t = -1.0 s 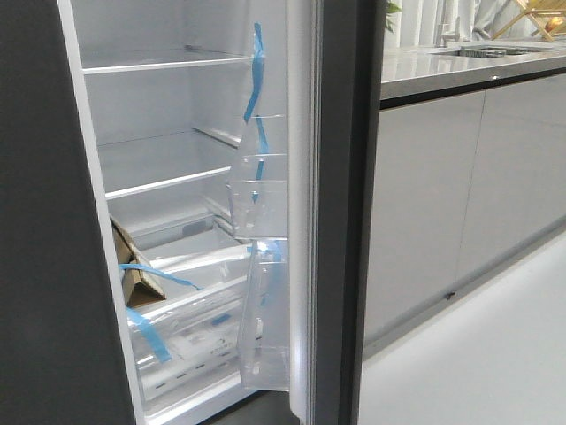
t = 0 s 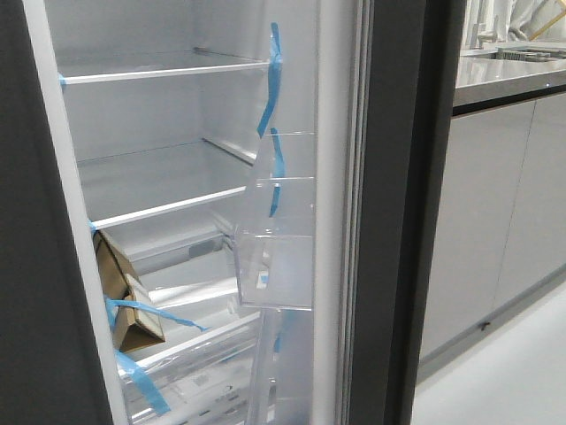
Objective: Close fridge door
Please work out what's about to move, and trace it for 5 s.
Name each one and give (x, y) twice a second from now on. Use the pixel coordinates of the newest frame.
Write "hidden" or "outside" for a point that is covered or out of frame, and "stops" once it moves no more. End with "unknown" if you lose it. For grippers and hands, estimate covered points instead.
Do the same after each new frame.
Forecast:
dark gray fridge door: (361, 212) (368, 212) (368, 212) (366, 212) (361, 212) (356, 212) (292, 210) (230, 204) (217, 204) stops

